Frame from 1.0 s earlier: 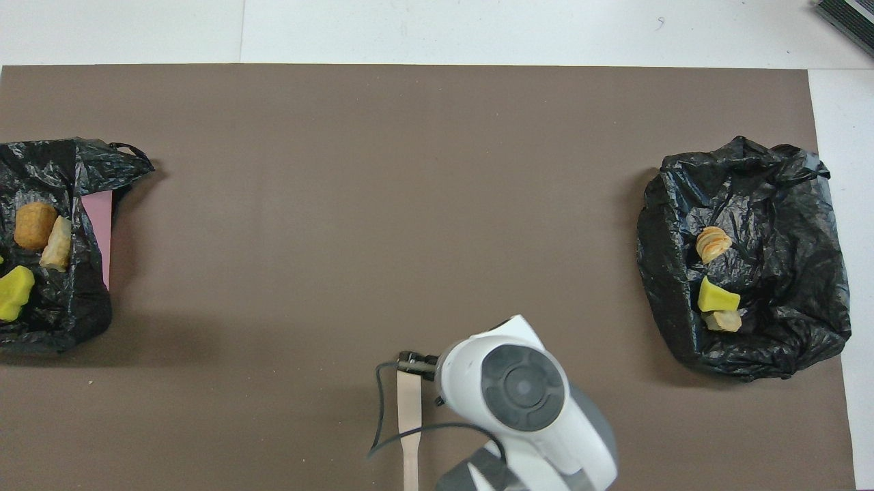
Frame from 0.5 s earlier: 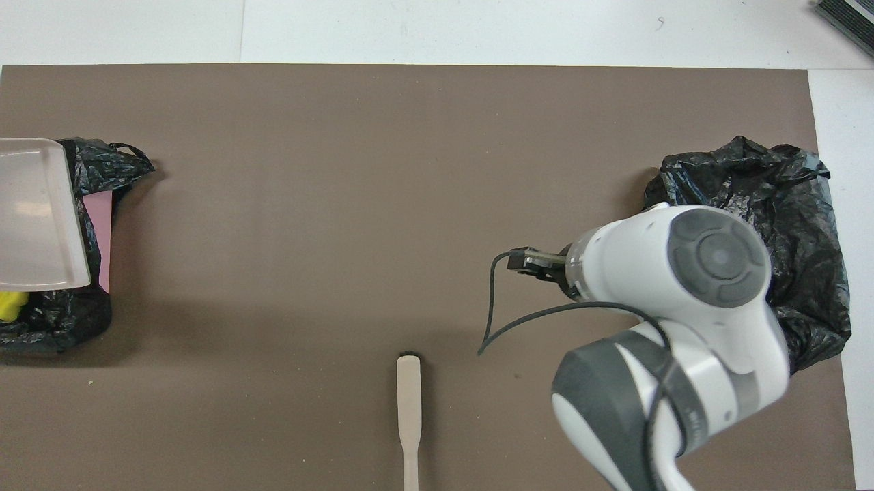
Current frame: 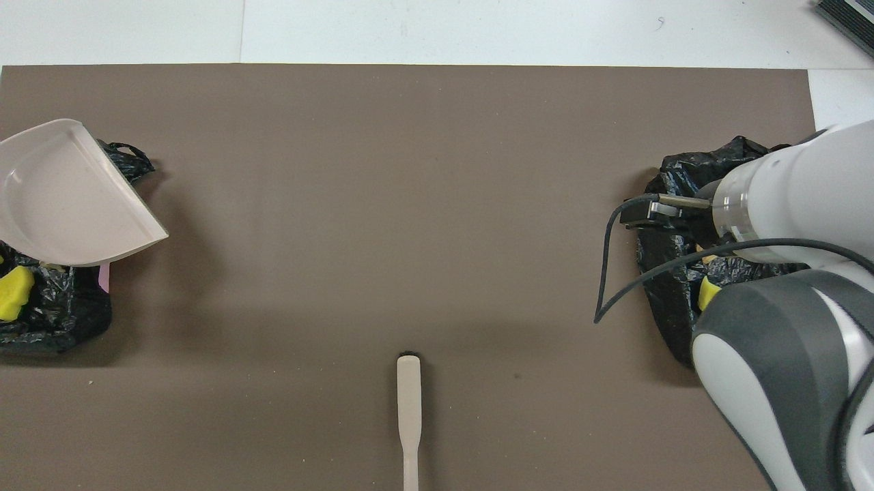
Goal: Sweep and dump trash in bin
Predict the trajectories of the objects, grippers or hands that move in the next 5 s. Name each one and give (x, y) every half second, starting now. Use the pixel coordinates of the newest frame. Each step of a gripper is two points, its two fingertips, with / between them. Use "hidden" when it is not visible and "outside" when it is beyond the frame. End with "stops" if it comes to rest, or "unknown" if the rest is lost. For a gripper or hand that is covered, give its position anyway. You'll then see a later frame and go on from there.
beige dustpan: (63, 196) (142, 182) (244, 176) (319, 182) (379, 197) (408, 213) stops
robot's left gripper: outside (76, 253)/(55, 242) (226, 259)/(204, 255) (310, 259)/(290, 257) (379, 269)/(361, 268) (411, 272)/(375, 271) (363, 229)/(309, 236) (260, 201)/(202, 204) (153, 193)/(90, 195) (110, 188)/(44, 193) (103, 217)/(31, 216)
robot's right gripper: (700, 235)/(631, 221) (753, 238)/(676, 220) (780, 247)/(702, 226) (788, 237)/(709, 220) (792, 234)/(713, 217) (805, 231)/(724, 216) (810, 231)/(730, 216) (819, 237)/(738, 221) (815, 238)/(733, 223) (824, 239)/(741, 223) (830, 239)/(747, 222)

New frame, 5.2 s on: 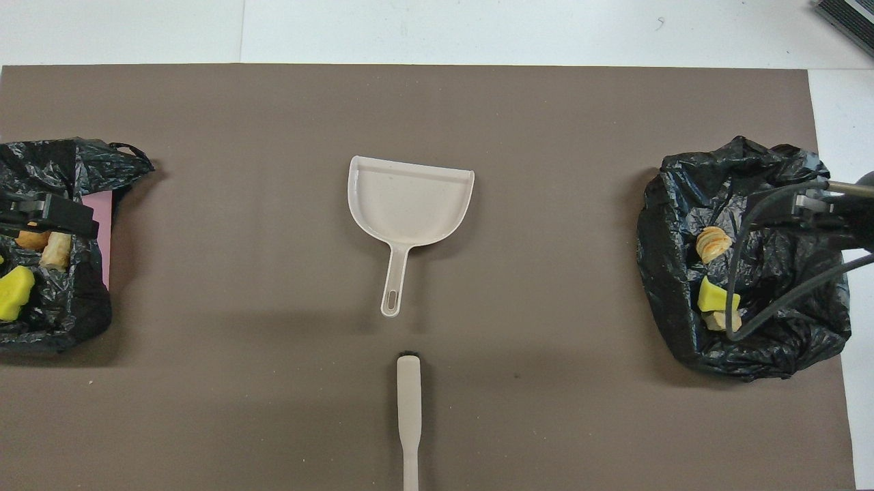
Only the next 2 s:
robot's left gripper: (88, 228)/(13, 227) (72, 235)/outside (66, 235)/outside stops

